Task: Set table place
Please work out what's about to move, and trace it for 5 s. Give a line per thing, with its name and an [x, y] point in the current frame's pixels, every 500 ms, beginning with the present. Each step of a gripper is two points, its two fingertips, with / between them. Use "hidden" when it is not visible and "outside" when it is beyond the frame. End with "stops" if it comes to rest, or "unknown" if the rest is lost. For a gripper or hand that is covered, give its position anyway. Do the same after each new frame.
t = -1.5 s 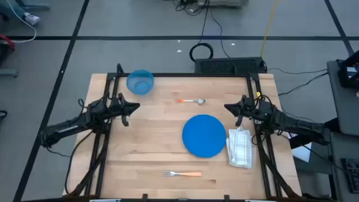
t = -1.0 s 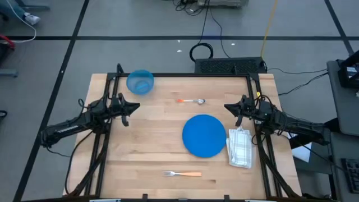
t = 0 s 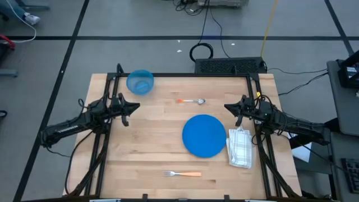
robot's left gripper: [140, 104]/[140, 105] [140, 104]/[140, 105] [140, 104]/[140, 105] [140, 104]/[140, 105] [140, 104]/[140, 105] [140, 104]/[140, 105] [140, 104]/[140, 105] [140, 104]/[140, 105] [140, 104]/[140, 105] [140, 104]/[140, 105] [136, 98]/[136, 99]

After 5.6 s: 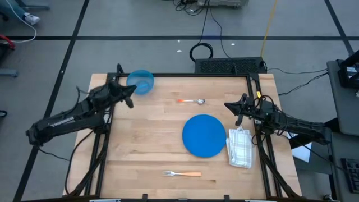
translucent blue bowl: [140, 82] [140, 82] [140, 82] [140, 82] [140, 82] [140, 82] [140, 82] [141, 82] [147, 82] [162, 84] [173, 94]
robot's left gripper: [136, 85]/[137, 86] [146, 86]/[149, 89] [144, 88]/[148, 94] [141, 88]/[145, 94] [142, 90]/[146, 96] [141, 90]/[144, 97] [141, 93]/[144, 99] [143, 96]/[143, 97] [147, 97]/[147, 97] [166, 100]/[166, 100] [181, 115]/[181, 115]

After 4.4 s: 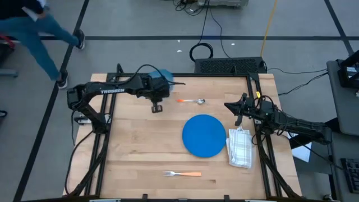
translucent blue bowl: [160, 82] [171, 92] [181, 102] [176, 94] [162, 97] [166, 106] [176, 116] [190, 124] [200, 126] [203, 129] [203, 130]
robot's left gripper: [162, 98]/[162, 98] [180, 112]/[180, 112] [183, 120]/[183, 120] [176, 111]/[176, 111] [162, 110]/[162, 110] [166, 124]/[166, 124] [176, 131]/[176, 131] [189, 142]/[189, 143] [199, 143]/[199, 143] [199, 144]/[199, 144] [195, 148]/[194, 148]

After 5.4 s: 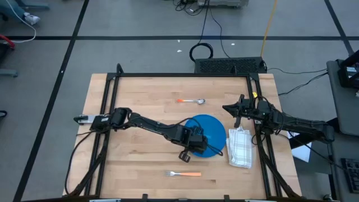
robot's left gripper: [197, 145]/[197, 146] [194, 146]/[194, 146] [193, 146]/[192, 146] [196, 144]/[194, 147] [197, 144]/[195, 147] [193, 139]/[192, 139] [186, 125]/[186, 125] [174, 120]/[174, 120] [150, 107]/[150, 107] [148, 111]/[148, 111] [148, 112]/[148, 112]

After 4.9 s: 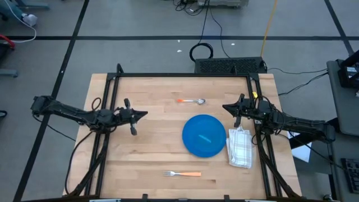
robot's right gripper: [222, 107]/[222, 107] [222, 107]/[222, 107] [222, 107]/[222, 107] [222, 107]/[222, 107] [222, 107]/[222, 107] [223, 106]/[223, 106] [221, 113]/[221, 111] [209, 124]/[208, 116] [197, 139]/[197, 131] [193, 155]/[193, 147] [188, 164]/[188, 156]

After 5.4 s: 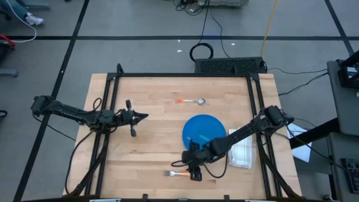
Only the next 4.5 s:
fork with orange handle: [183, 174] [183, 174] [183, 174] [183, 174] [182, 176] [177, 171] [168, 159] [166, 145] [168, 135] [166, 137]
robot's right gripper: [186, 171]/[186, 163] [188, 176]/[187, 168] [189, 179]/[189, 172] [190, 180]/[190, 172] [190, 178]/[190, 174] [185, 176]/[185, 174] [173, 162]/[173, 161] [170, 151]/[171, 150] [171, 140]/[172, 140] [169, 140]/[170, 139]

